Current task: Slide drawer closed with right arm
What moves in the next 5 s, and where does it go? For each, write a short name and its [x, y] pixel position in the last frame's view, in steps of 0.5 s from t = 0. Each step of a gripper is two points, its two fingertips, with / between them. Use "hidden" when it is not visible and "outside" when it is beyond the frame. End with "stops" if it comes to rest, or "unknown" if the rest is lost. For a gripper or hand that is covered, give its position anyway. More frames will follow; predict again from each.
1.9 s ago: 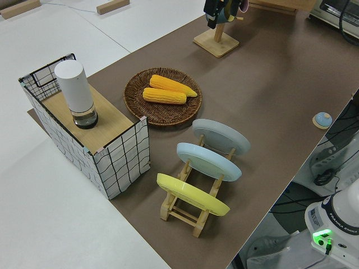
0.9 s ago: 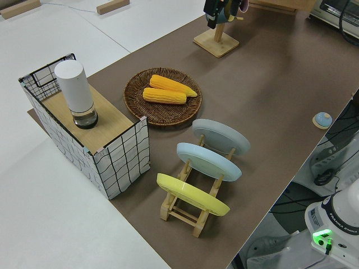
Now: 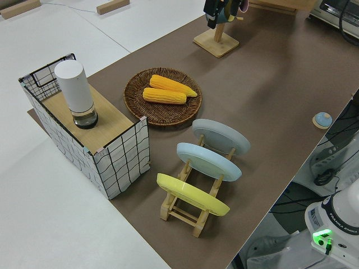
black robot gripper: outside outside outside [282, 6]/[283, 7] [279, 8]/[281, 9] [276, 11]/[278, 11] outside outside outside outside outside

